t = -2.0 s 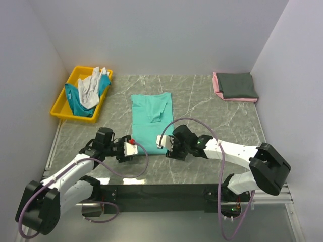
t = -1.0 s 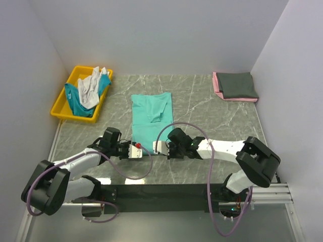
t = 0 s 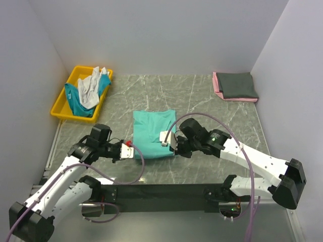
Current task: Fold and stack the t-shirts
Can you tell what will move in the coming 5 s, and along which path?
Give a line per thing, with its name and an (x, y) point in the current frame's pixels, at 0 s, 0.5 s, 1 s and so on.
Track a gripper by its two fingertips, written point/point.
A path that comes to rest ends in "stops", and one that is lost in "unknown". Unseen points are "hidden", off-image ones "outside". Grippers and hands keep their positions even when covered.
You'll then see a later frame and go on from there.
turquoise t-shirt: (154, 134) (153, 131) (153, 128) (152, 143) (151, 149) (151, 149) (151, 149) (151, 149) (151, 149) (151, 148) (151, 147)
robot's left gripper: (134, 155)/(134, 155) (135, 126)/(135, 127) (139, 123)/(139, 124) (134, 143)/(135, 144) (127, 124)/(131, 132) (147, 135)/(146, 145) (153, 137)/(152, 143) (153, 141)/(151, 147) (154, 142)/(152, 148) (153, 143)/(153, 143) (155, 133)/(155, 133)
robot's right gripper: (174, 153)/(174, 153) (171, 127)/(171, 127) (170, 127)/(170, 127) (169, 148)/(169, 148) (164, 123)/(166, 119) (152, 133)/(153, 133) (152, 135)/(153, 134) stops

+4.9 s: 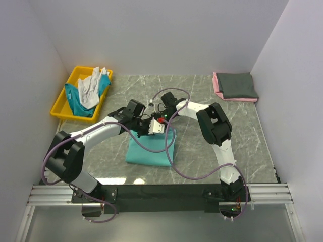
turquoise t-shirt: (151, 147) (151, 146) (151, 146) (151, 142) (151, 141) (152, 141) (152, 141) (152, 136) (152, 131) stops
robot's left gripper: (155, 134)/(155, 134) (154, 134)/(154, 134) (154, 133)/(154, 133) (153, 124)/(153, 124) (155, 123)/(155, 123) (156, 124)/(156, 126) (140, 100)/(145, 110) (141, 127)/(144, 126) (138, 115)/(141, 114) (145, 132)/(147, 130) (137, 126)/(140, 123)
robot's right gripper: (151, 136)/(152, 136) (152, 128)/(153, 127) (152, 130)/(153, 130) (152, 132)/(152, 132) (152, 131)/(153, 131) (158, 116)/(160, 116) (170, 114)/(173, 114) (162, 132)/(163, 133) (163, 114)/(165, 114) (152, 138)/(154, 138) (161, 129)/(163, 129)

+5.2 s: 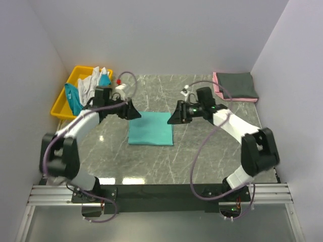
turquoise t-shirt: (151, 129) (151, 129) (151, 129) (154, 129) (154, 129) (153, 129) (168, 118) (188, 103) (207, 87) (218, 78) (222, 78)
robot's left gripper: (136, 114)/(142, 117) (164, 140)/(166, 149) (168, 143)/(168, 146) (173, 132)/(173, 132) (175, 132)/(175, 132) (175, 132)/(175, 132) (170, 124)/(173, 130) (144, 109)/(155, 122) (135, 111)/(147, 122) stops
robot's right gripper: (168, 123)/(172, 123) (184, 122)/(190, 128) (182, 123)/(188, 131) (175, 120)/(180, 130) (169, 119)/(173, 128) (166, 121)/(169, 126) (170, 120)/(170, 120) (192, 97)/(192, 97) (214, 77)/(214, 77) (220, 66)/(220, 66) (226, 66)/(226, 66)

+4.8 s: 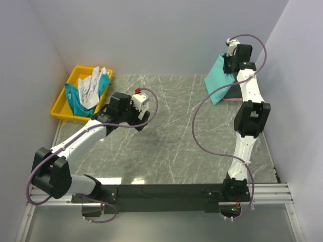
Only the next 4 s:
turquoise t-shirt: (220, 81) (226, 74) (229, 79) (230, 81) (232, 83) (234, 84) stops
robot's left gripper: (135, 112)/(147, 123) (135, 113)/(148, 124) (136, 113)/(148, 124) (138, 115)/(149, 125) (139, 115)/(151, 125) (140, 114)/(152, 124) (139, 112)/(151, 122) (125, 98)/(140, 102) (115, 113)/(130, 115)
robot's right gripper: (224, 68)/(224, 68) (231, 61)/(231, 61) (238, 62)/(238, 62) (243, 69)/(243, 69) (246, 75)/(246, 75) (249, 78)/(250, 77) (247, 73)/(260, 68) (233, 53)/(251, 49) (196, 118)/(210, 114)

